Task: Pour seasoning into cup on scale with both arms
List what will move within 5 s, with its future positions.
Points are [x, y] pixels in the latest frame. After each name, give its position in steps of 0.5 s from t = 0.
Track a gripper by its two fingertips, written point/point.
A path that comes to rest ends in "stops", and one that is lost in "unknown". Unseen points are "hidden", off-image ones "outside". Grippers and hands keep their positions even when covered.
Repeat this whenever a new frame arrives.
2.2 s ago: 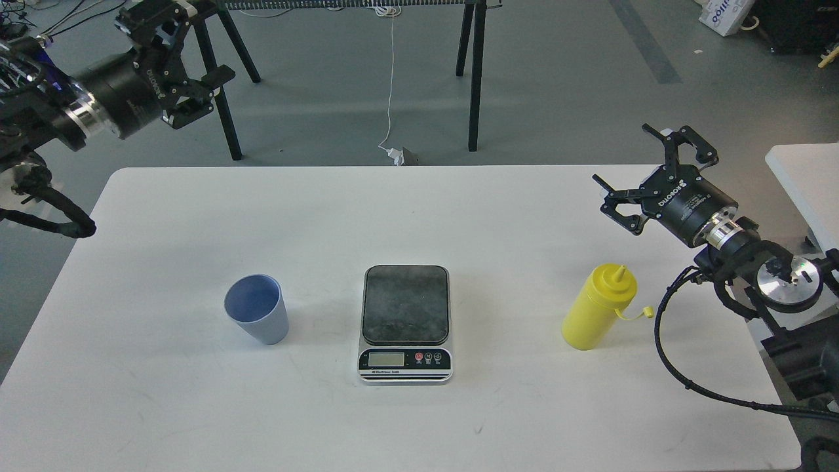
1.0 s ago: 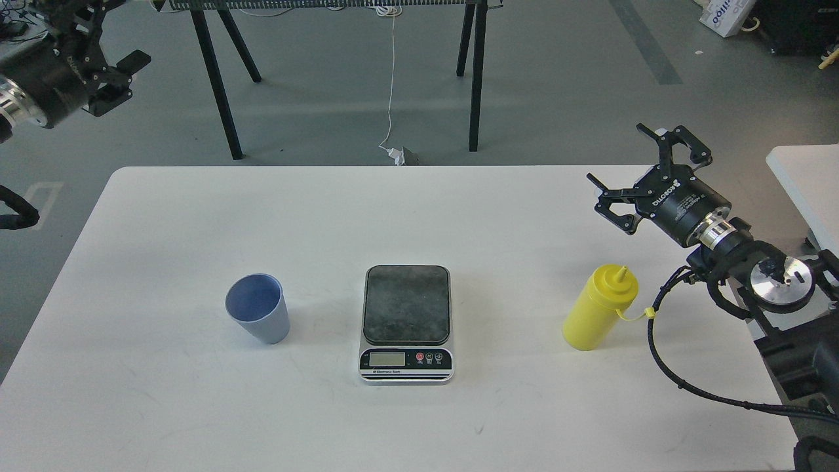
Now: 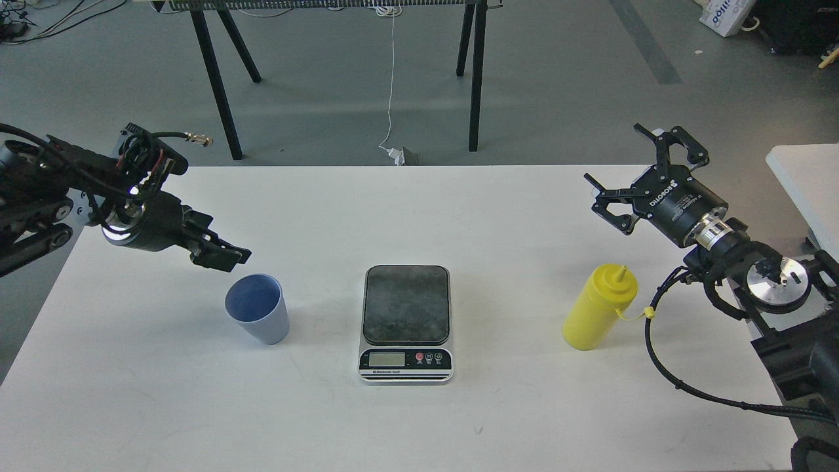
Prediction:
blue ribbed cup: [257, 309] [257, 309] [257, 309] [258, 309] [264, 294] [318, 258] [406, 256] [402, 272] [404, 275] stops
robot's left gripper: [250, 258]/[216, 226] [273, 291]/[242, 260] [271, 305]/[245, 281] [268, 300]/[253, 286] [261, 290]/[260, 289] [320, 197]/[318, 196] [402, 244]/[400, 242] [401, 263]/[399, 261] [397, 271]/[379, 257] [410, 215]/[374, 197] [283, 2]/[267, 45]
robot's right gripper: [637, 126]/[590, 170] [637, 126]/[590, 171] [638, 126]/[592, 170] [640, 128]/[594, 172] [642, 128]/[595, 172] [642, 128]/[595, 173] [642, 130]/[595, 174] [643, 130]/[596, 174] [644, 130]/[597, 174] [642, 130]/[596, 175] [713, 54]/[659, 119]

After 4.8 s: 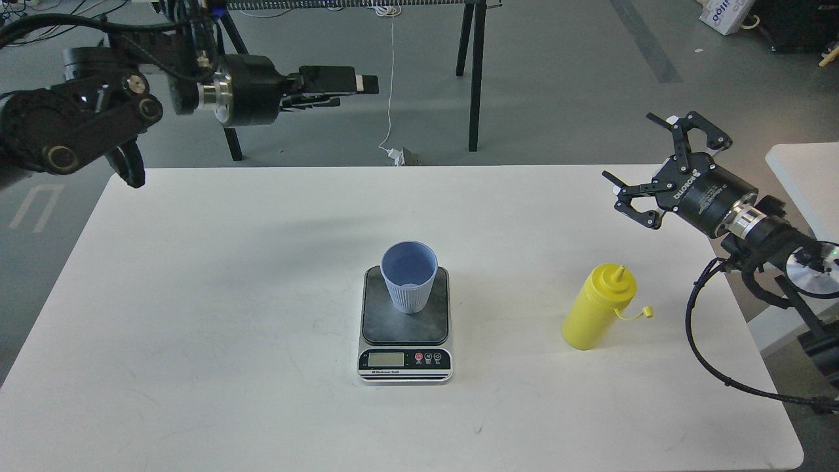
yellow squeeze bottle: [598, 307] [598, 307] [598, 307] [598, 307] [598, 307] [597, 307] [597, 307] [592, 307] [602, 242] [605, 122] [529, 140]
robot's left gripper: [369, 74]/[335, 88] [238, 26]/[230, 73] [244, 66]/[235, 110] [243, 80]/[233, 123] [237, 86]/[228, 129] [239, 88]/[230, 131] [237, 97]/[228, 139] [239, 103]/[230, 145] [240, 104]/[231, 145] [240, 92]/[233, 135] [246, 92]/[239, 135]
robot's right gripper: [652, 111]/[610, 164] outside/[804, 43] [800, 263]/[742, 288] [677, 330]/[633, 358] [637, 332]/[596, 360] [635, 303]/[593, 330] [610, 290]/[569, 318] [589, 287]/[558, 309] [578, 273]/[577, 274] [601, 92]/[600, 93] [506, 140]/[507, 141]

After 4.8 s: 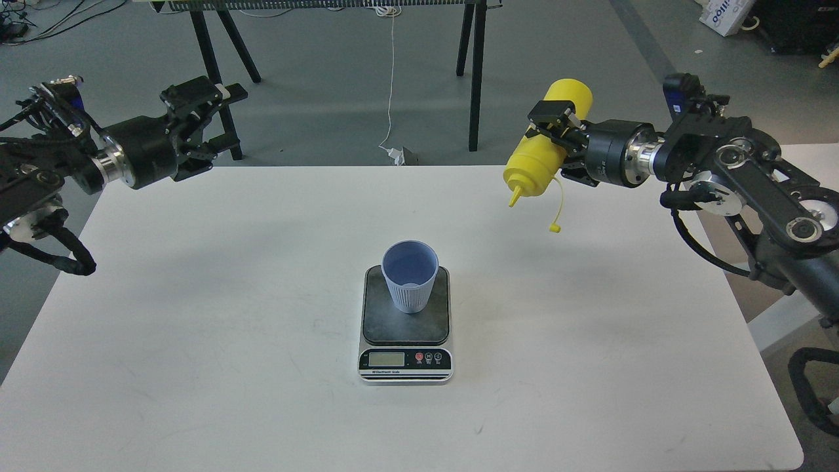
yellow squeeze bottle: [548, 138] [487, 145] [434, 170] [418, 170] [412, 172] [428, 107] [540, 55] [628, 123] [631, 231] [601, 281] [585, 290]
robot's left gripper: [241, 91]/[234, 134] [254, 95]/[246, 137] [255, 96]/[247, 138] [254, 98]/[246, 141] [254, 102]/[246, 144] [257, 104]/[249, 146] [251, 104]/[241, 146] stops
robot's right gripper: [530, 133]/[531, 134] [467, 141]/[468, 141] [409, 176]/[410, 176] [398, 165]/[399, 166] [392, 172]/[393, 172] [391, 131]/[392, 132] [528, 16]/[527, 17] [620, 128]/[617, 131] [639, 233]/[633, 236] [584, 263]/[576, 268] [593, 266]/[550, 293]

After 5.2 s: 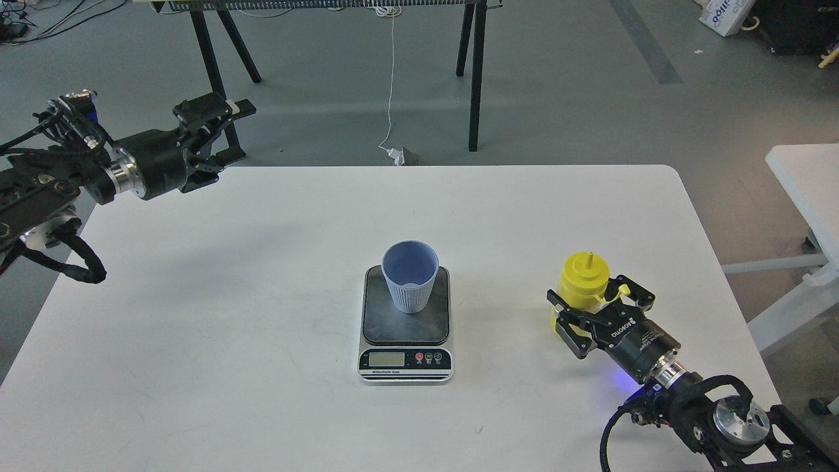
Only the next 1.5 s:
robot's left gripper: [250, 107]/[241, 148] [251, 108]/[241, 149] [248, 113]/[238, 154] [231, 120]/[222, 162]
robot's right gripper: [595, 268]/[552, 295] [626, 287]/[583, 320] [704, 297]/[656, 336] [713, 142]/[659, 186]

